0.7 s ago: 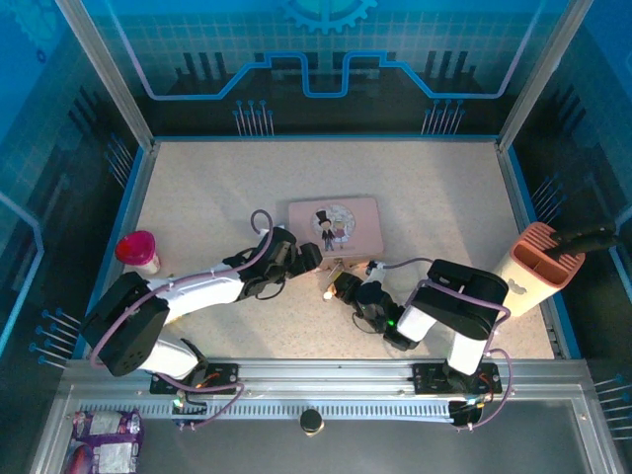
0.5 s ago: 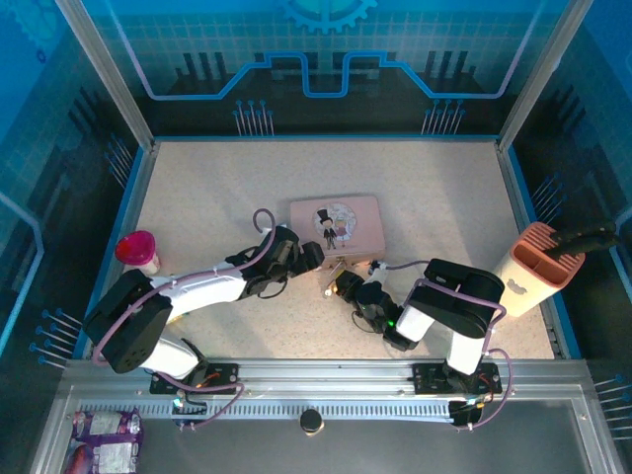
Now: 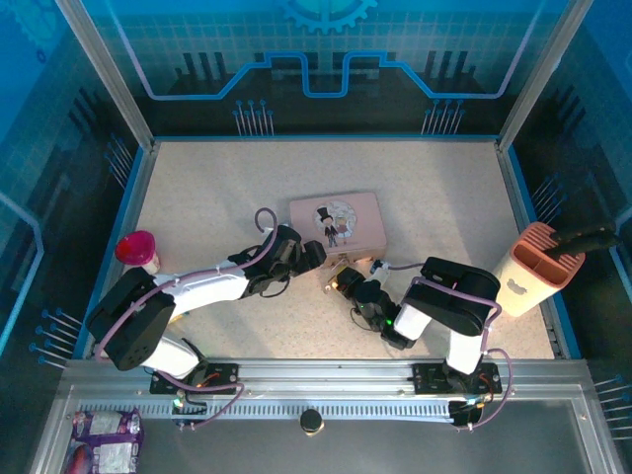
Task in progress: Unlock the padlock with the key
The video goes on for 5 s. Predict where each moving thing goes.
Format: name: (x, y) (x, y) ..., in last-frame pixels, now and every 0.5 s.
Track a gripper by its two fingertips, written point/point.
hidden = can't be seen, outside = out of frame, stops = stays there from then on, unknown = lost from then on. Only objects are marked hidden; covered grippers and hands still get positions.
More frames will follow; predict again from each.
brass padlock with key: (338, 274) (343, 267) (351, 261) (359, 258) (367, 255) (378, 260) (385, 284) (388, 305) stops
robot's left gripper: (296, 264)/(320, 254) (299, 262)/(323, 252) (303, 260)/(327, 249) (304, 259)/(328, 247) (303, 257)/(327, 245) (268, 250)/(298, 244) (237, 260)/(269, 258) (234, 265)/(266, 263) (234, 266)/(266, 263) (226, 255)/(261, 252) (214, 225)/(252, 223)
robot's right gripper: (343, 268)/(343, 268) (347, 265)/(347, 265) (354, 259)/(354, 259) (362, 255)/(362, 255) (375, 257)/(376, 257) (380, 241)/(380, 241) (390, 287)/(390, 287) (387, 303)/(387, 303) (385, 304)/(394, 302) (382, 284)/(411, 278) (389, 252)/(427, 237)

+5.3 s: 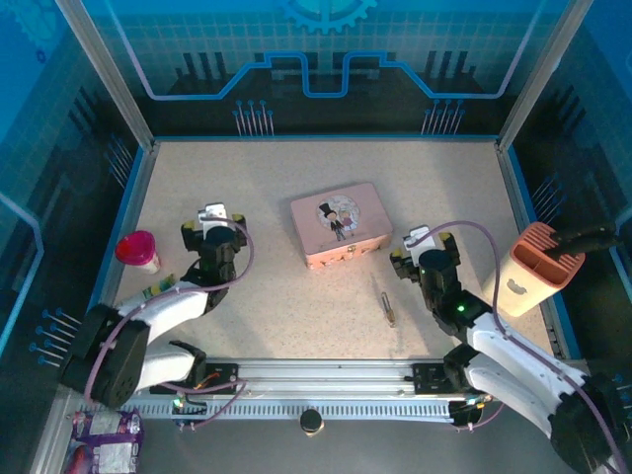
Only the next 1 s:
robot's right gripper: (402, 248)/(438, 236) (402, 240)/(437, 230) (405, 230)/(438, 222)

